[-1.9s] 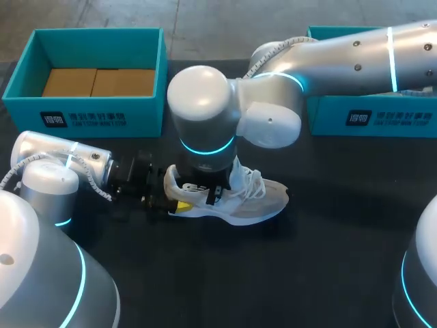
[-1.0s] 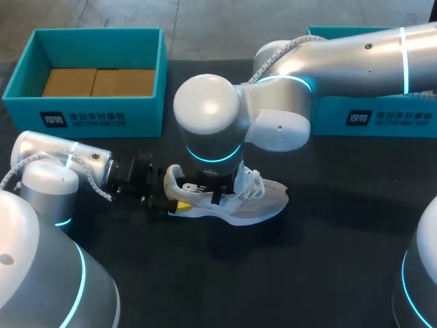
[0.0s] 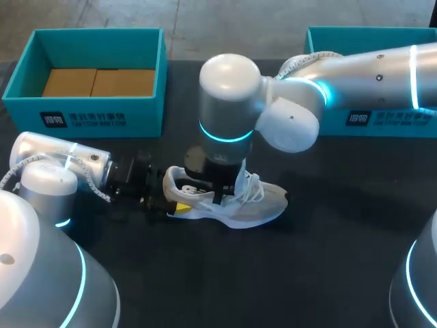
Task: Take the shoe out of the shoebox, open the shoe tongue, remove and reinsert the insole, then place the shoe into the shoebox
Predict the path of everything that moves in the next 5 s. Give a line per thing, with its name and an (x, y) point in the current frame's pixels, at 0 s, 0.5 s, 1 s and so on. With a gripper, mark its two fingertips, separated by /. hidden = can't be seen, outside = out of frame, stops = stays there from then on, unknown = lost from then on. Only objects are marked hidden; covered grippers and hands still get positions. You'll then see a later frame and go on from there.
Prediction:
robot's right gripper: (221, 204)/(224, 195) (220, 205)/(221, 203) (220, 203)/(220, 203) (218, 195)/(218, 195) (222, 186)/(222, 186) (214, 179)/(214, 179) (215, 184)/(215, 183) (218, 186)/(220, 179) (221, 192)/(224, 182) (221, 198)/(224, 188) (218, 207)/(221, 197)

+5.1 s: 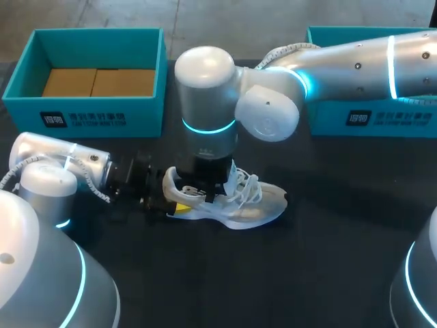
black insole: (221, 200) (221, 198) (221, 197) (221, 195) (222, 192) (224, 188) (222, 186) (217, 185) stops
robot's right gripper: (218, 208)/(221, 198) (217, 208)/(218, 205) (216, 204)/(216, 202) (212, 193)/(212, 191) (217, 195)/(218, 193) (222, 190)/(223, 188) (218, 183)/(219, 179) (212, 184)/(217, 159) (210, 172)/(211, 153) (198, 160)/(197, 143) (195, 153)/(193, 136)

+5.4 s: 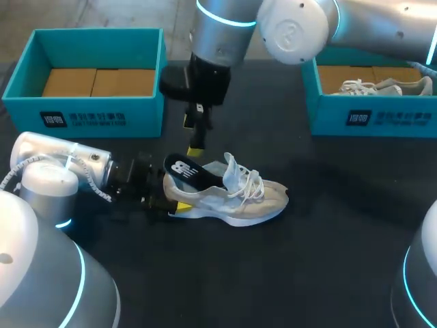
black insole: (217, 185) (217, 185) (217, 185) (217, 185) (217, 185) (217, 185) (217, 185) (217, 185) (216, 185) (212, 179) (206, 170)
robot's right gripper: (192, 154)/(189, 129) (191, 154)/(188, 128) (197, 150)/(191, 132) (195, 153)/(190, 140) (189, 157)/(186, 152) (187, 163)/(185, 160) (188, 170)/(185, 167) (185, 173)/(183, 171) (181, 174)/(179, 173) (180, 169)/(180, 169) (179, 156)/(178, 156)

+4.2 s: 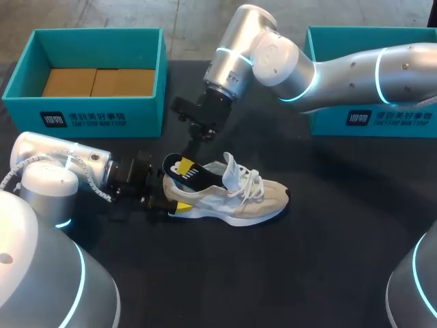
black insole: (215, 184) (209, 176) (203, 167) (198, 147) (196, 129) (196, 99) (215, 85) (222, 74) (236, 58) (273, 37) (305, 16)
robot's right gripper: (180, 174)/(180, 173) (181, 165)/(181, 165) (176, 149)/(175, 148) (172, 119)/(171, 118) (168, 107)/(167, 106) (170, 83)/(170, 82) (185, 60)/(185, 59) (194, 53)/(194, 51) (206, 15)/(206, 14) outside outside

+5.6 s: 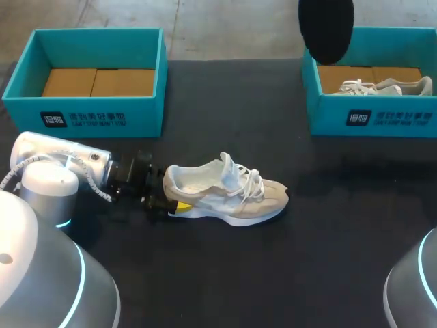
black insole: (325, 8) (328, 4) (352, 4) (356, 4) stops
robot's left gripper: (194, 182)/(191, 205) (194, 182)/(191, 205) (194, 182)/(191, 205) (194, 182)/(191, 205) (195, 182)/(191, 206) (192, 180)/(185, 209) (177, 174)/(173, 204) (161, 174)/(156, 204) (154, 171)/(148, 201) (159, 163)/(148, 193) (162, 158)/(150, 186)

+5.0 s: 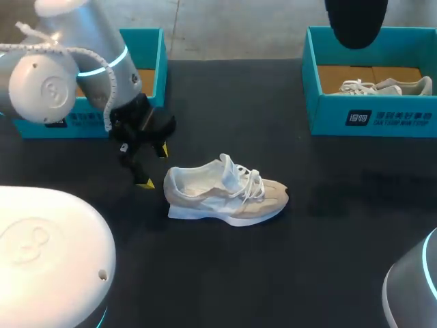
beige and white sneaker: (225, 193) (225, 193) (225, 193) (225, 193) (225, 193) (225, 193) (224, 190) (222, 184) (215, 180) (212, 191) (208, 201)
robot's left gripper: (162, 158)/(150, 186) (166, 152)/(156, 181) (187, 139)/(175, 168) (211, 141)/(201, 168) (225, 152)/(216, 179) (224, 161)/(219, 179) (221, 170)/(221, 171) (218, 163)/(217, 165) (214, 157)/(213, 158) (214, 164)/(212, 164) (213, 179)/(211, 179)

